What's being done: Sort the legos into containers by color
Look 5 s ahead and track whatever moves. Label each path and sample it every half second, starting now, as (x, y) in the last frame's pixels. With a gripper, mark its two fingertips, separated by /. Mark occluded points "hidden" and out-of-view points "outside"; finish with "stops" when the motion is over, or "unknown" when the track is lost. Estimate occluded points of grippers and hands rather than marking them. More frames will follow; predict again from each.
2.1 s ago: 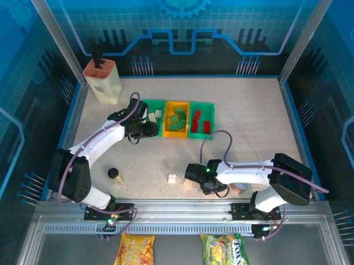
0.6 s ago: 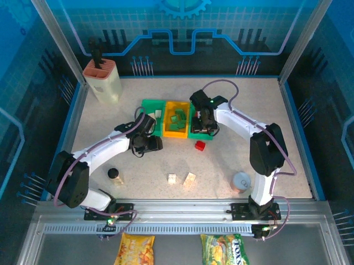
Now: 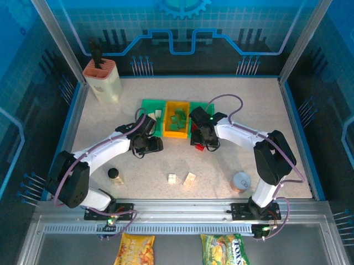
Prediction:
red lego brick: (200, 146) (200, 146) hidden hidden hidden hidden (205, 116) stops
robot's left gripper: (149, 150)/(160, 148) (149, 152)/(159, 150) (149, 152)/(159, 150) (149, 152)/(159, 150) (150, 151)/(160, 149) (150, 151)/(160, 149) (149, 152)/(160, 149) (152, 153)/(162, 151) (161, 166)/(172, 165) (166, 175)/(178, 175) (168, 178)/(176, 178)
robot's right gripper: (196, 143)/(209, 145) (194, 144)/(208, 148) (195, 146)/(204, 148) (195, 142)/(204, 144) (196, 129)/(204, 130) (199, 116)/(207, 116) (200, 111)/(209, 112) (200, 110)/(211, 110) (205, 115)/(216, 115) (209, 118)/(220, 119) (214, 120)/(225, 122)

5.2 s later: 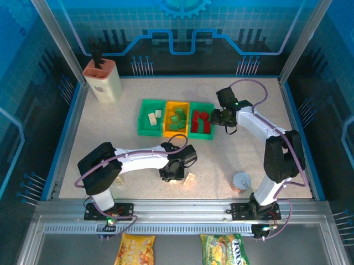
small white lego brick: (172, 178) (173, 176) (165, 153) (155, 133) (146, 120) (147, 124) (149, 126) hidden hidden (149, 126) (149, 126)
robot's left gripper: (169, 177)/(176, 177) (168, 174)/(175, 174) (162, 152)/(168, 152) (149, 129)/(156, 129) (143, 120)/(150, 120) (143, 122)/(151, 122) (144, 122)/(152, 122) (150, 132)/(159, 132) (167, 151)/(176, 152) (179, 170)/(191, 173) (181, 177)/(194, 181)
robot's right gripper: (215, 120)/(225, 122) (215, 120)/(225, 121) (219, 122)/(229, 124) (224, 123)/(235, 125) (227, 123)/(238, 125) (229, 124)/(240, 126) (229, 124)/(240, 127) (229, 127)/(240, 129) (226, 129)/(237, 130) (226, 132)/(237, 133) (227, 133)/(238, 133)

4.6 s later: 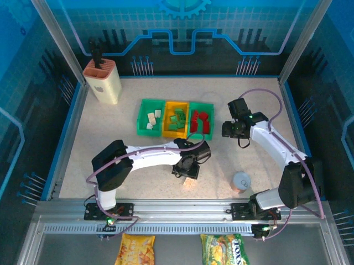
long white lego brick: (189, 179) (190, 181) (189, 184) (189, 183) (181, 170) (167, 149) (153, 123) (152, 121) (153, 122) stops
robot's left gripper: (180, 173)/(192, 175) (182, 178)/(194, 181) (184, 180)/(193, 182) (186, 180)/(192, 182) (184, 173)/(189, 174) (166, 146)/(171, 147) (151, 120)/(156, 120) (150, 119)/(155, 118) (154, 117)/(159, 117) (151, 115)/(158, 114) (129, 118)/(143, 116)
robot's right gripper: (226, 132)/(237, 133) (227, 133)/(238, 133) (228, 133)/(238, 134) (228, 133)/(238, 134) (228, 133)/(239, 134) (231, 134)/(242, 135) (236, 134)/(247, 136) (237, 134)/(249, 135) (238, 132)/(249, 134) (239, 130)/(251, 132) (239, 126)/(256, 128)

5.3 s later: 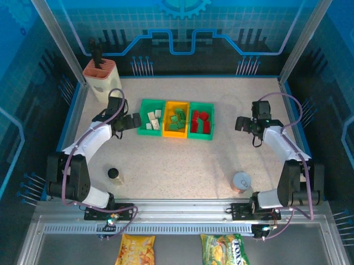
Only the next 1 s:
robot's left gripper: (117, 124)/(136, 121) (107, 128)/(126, 124) (113, 125)/(132, 124)
robot's right gripper: (241, 125)/(260, 129) (239, 130)/(258, 132) (229, 126)/(248, 124)

